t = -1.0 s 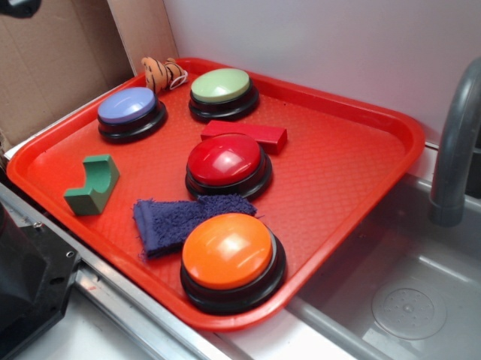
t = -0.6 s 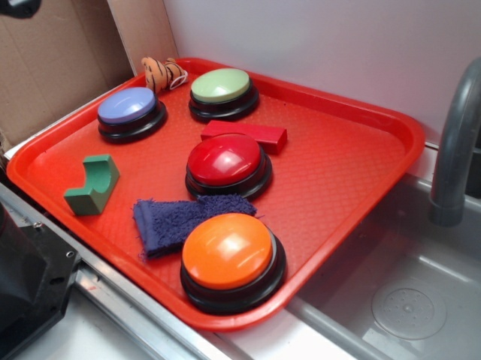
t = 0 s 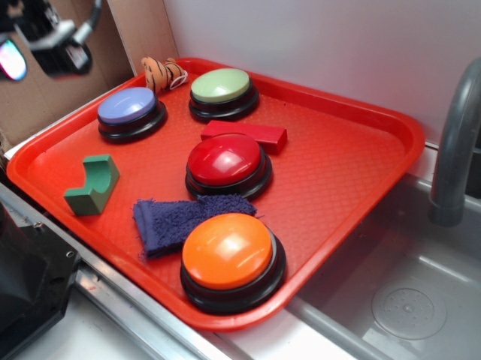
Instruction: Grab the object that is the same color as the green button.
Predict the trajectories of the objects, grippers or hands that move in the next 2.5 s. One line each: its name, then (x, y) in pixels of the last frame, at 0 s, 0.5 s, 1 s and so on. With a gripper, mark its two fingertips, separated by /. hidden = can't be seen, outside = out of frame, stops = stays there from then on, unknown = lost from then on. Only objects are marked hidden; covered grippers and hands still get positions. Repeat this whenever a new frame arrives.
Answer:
green arch block: (92, 186) (92, 186) (92, 186) (91, 182) (82, 164) (81, 79)
robot's right gripper: (20, 67)/(72, 61) (55, 130)/(111, 121) (74, 160)/(126, 153) (82, 172)/(131, 164) (84, 148)/(121, 144) (90, 53)/(128, 55)

